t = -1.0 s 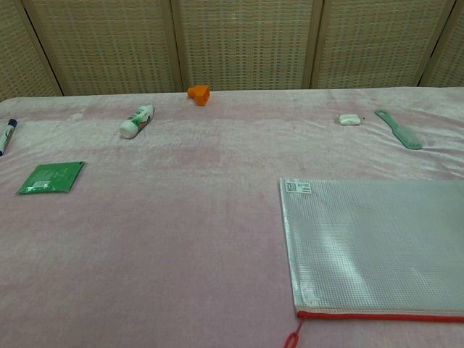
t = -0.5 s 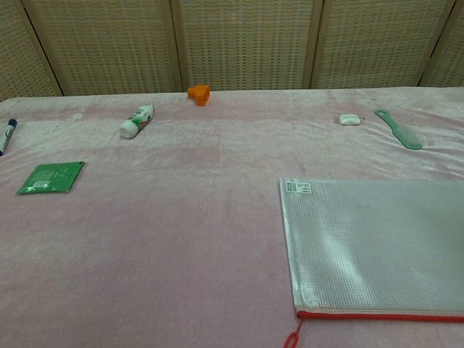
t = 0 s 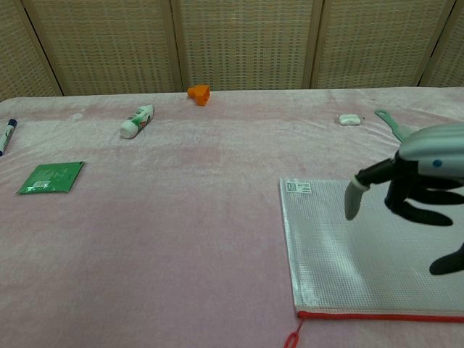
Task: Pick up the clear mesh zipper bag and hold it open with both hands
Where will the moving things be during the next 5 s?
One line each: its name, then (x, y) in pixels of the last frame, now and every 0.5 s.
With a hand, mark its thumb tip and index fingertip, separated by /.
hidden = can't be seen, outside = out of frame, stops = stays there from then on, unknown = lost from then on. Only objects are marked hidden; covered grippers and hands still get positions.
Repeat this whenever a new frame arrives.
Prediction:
clear mesh bag with red zipper: (402, 248) (402, 248) (402, 248) (402, 248) (402, 248) (402, 248) (394, 249) (374, 239) (351, 223) (327, 217) (317, 226)
right robot hand: (431, 270)/(350, 218) (353, 324)/(305, 297) (311, 347)/(275, 338) (298, 347)/(271, 347) (293, 347)/(279, 347) (289, 347)/(282, 347) (278, 334)/(273, 332) (252, 252)/(252, 243) (233, 127)/(235, 117) (217, 72)/(218, 62) (215, 94)/(217, 84)

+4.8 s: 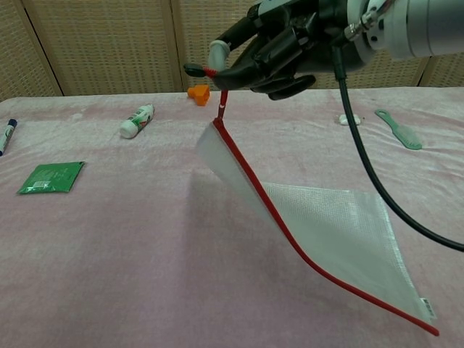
clear mesh bag with red zipper: (318, 220) (317, 236) (317, 235) (318, 235) (319, 234) (320, 225) (315, 208) (296, 179) (279, 146) (245, 106) (225, 89)
left robot hand: outside (46, 164)/(80, 70) (152, 183)/(184, 123) (187, 181)/(206, 133) (214, 171)/(220, 141) (215, 144)/(216, 127) (218, 120)/(219, 105) (218, 97)/(216, 86) (211, 68)/(208, 59) (186, 29)/(180, 20) (152, 11)/(147, 6)
right robot hand: (214, 80)/(216, 71) (216, 113)/(218, 104) (215, 107)/(218, 99) (221, 105)/(224, 97) (227, 101)/(230, 93) (237, 102)/(239, 93) (243, 117)/(245, 108) (245, 126)/(247, 117) (248, 130)/(250, 122) (281, 145)/(282, 138) (326, 152)/(327, 145)

